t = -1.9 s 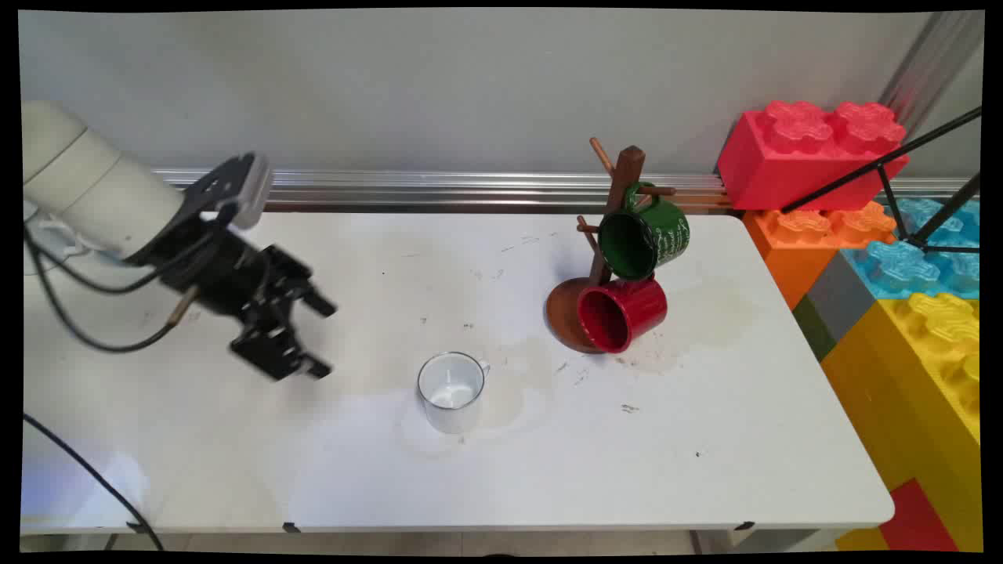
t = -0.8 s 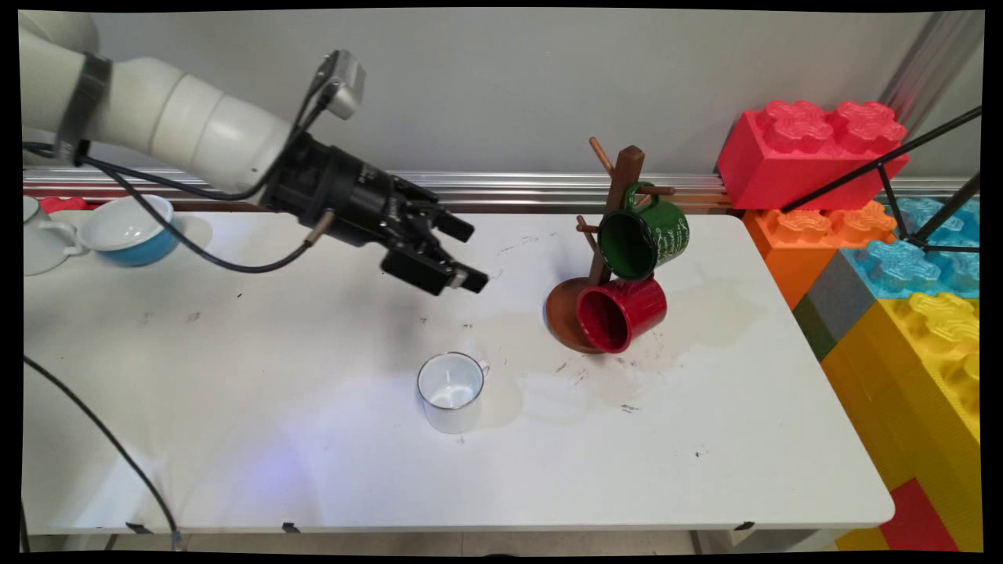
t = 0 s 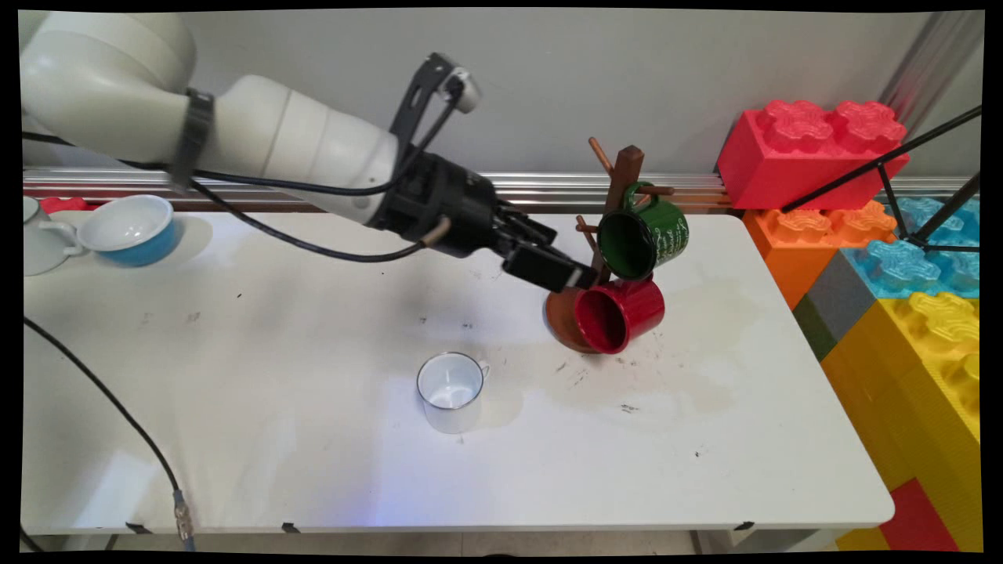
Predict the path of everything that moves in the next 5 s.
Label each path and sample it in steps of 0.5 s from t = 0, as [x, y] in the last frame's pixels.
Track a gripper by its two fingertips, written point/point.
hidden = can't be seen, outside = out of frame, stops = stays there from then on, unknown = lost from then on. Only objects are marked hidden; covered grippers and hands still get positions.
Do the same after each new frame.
green mug: [644, 238] [644, 238] [644, 238] [644, 238] [644, 238] [644, 238] [644, 238] [645, 238] [648, 236] [655, 231] [668, 234]
robot gripper: [594, 280]/[555, 237] [626, 273]/[583, 232] [659, 266]/[612, 228] [688, 259]/[636, 224] [702, 254]/[644, 221] [710, 248]/[647, 218] [706, 241]/[643, 216] [698, 237]/[652, 222] [686, 236]/[665, 230] [681, 234]/[667, 229] [689, 240]/[678, 235]

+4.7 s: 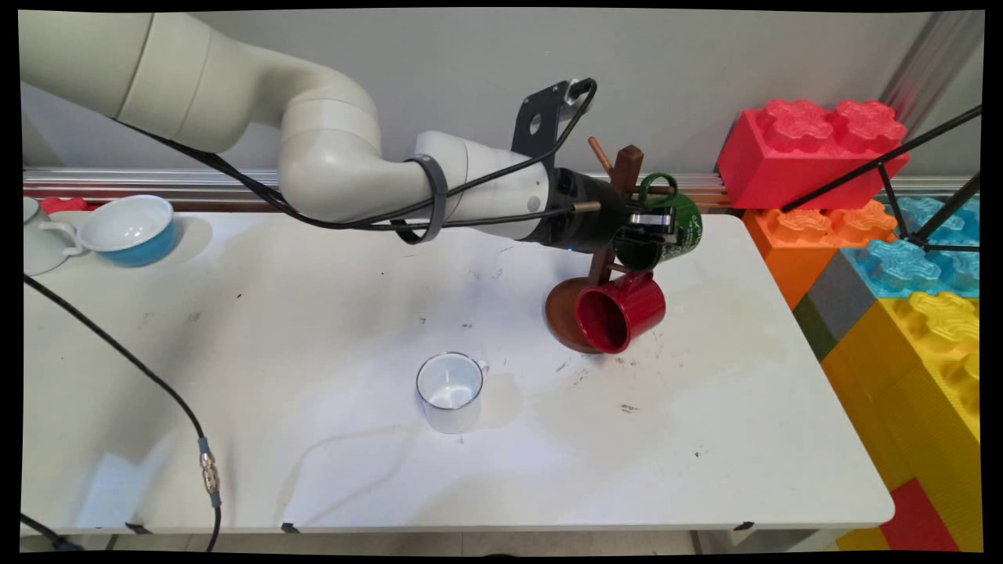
green mug: [658, 229] [676, 239] [693, 250] [693, 263] [678, 279] [646, 283] [595, 280] [537, 279] [474, 266] [447, 265] [432, 271]
robot gripper: [679, 233]/[668, 229] [699, 246]/[687, 241] [719, 258]/[705, 252] [719, 272]/[706, 266] [704, 288]/[692, 281] [672, 293]/[660, 285] [618, 293]/[609, 285] [555, 296]/[548, 286] [487, 288]/[482, 277] [456, 289]/[453, 278] [439, 295]/[437, 284]

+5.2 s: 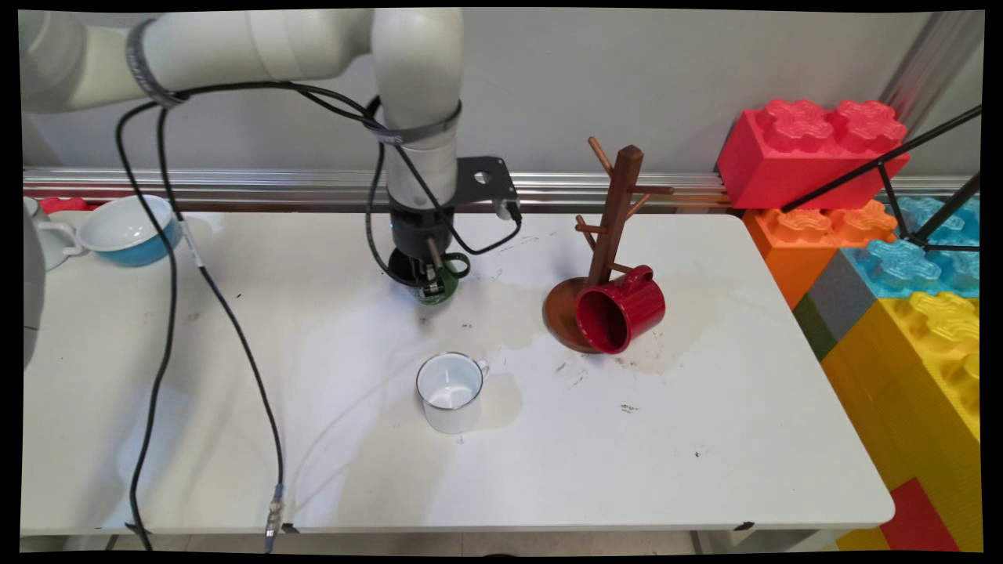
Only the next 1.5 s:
green mug: [426, 273] [437, 288] [449, 301] [453, 299]
robot gripper: [433, 298]/[431, 287] [447, 311]/[444, 300] [457, 323]/[453, 308] [465, 335]/[450, 295]

